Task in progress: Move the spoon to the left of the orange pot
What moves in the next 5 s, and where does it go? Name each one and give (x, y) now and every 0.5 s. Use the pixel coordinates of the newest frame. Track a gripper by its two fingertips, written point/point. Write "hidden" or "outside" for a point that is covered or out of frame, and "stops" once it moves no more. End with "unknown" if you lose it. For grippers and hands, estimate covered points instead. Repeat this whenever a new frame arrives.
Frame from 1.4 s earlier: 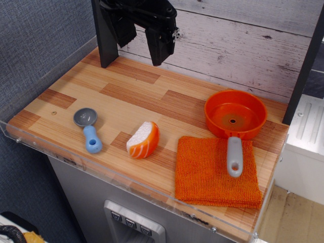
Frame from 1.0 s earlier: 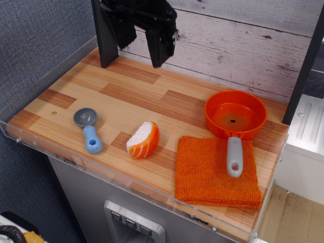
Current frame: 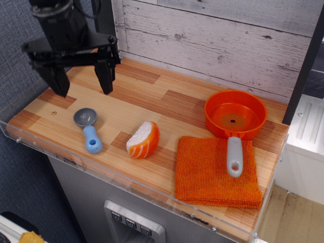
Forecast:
gray spoon with blue handle: (88, 130) (88, 130) (88, 130) (88, 131) (85, 131) (85, 131) (81, 132) (78, 100) (100, 62) (144, 51) (174, 80)
black robot gripper: (63, 96)/(108, 93) (68, 115)/(111, 109) (69, 132)/(110, 129) (58, 144)/(100, 140) (54, 147)/(95, 144) (65, 146)/(96, 145) (70, 145)/(90, 145) (68, 111)/(87, 114) (88, 72)/(105, 76) (130, 59)/(146, 65) (159, 88)/(175, 94)

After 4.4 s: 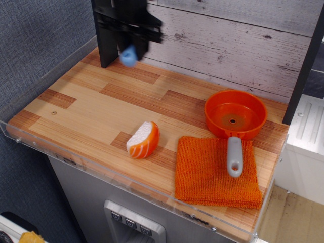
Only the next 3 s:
gray spoon with blue handle: (138, 45) (168, 74) (175, 94) stops
black robot gripper: (124, 53)/(140, 59) (154, 82)/(169, 88) (159, 103)/(174, 108) (154, 99)/(173, 107) (149, 95)/(172, 106) (139, 69)/(164, 83) (126, 29)/(152, 47)

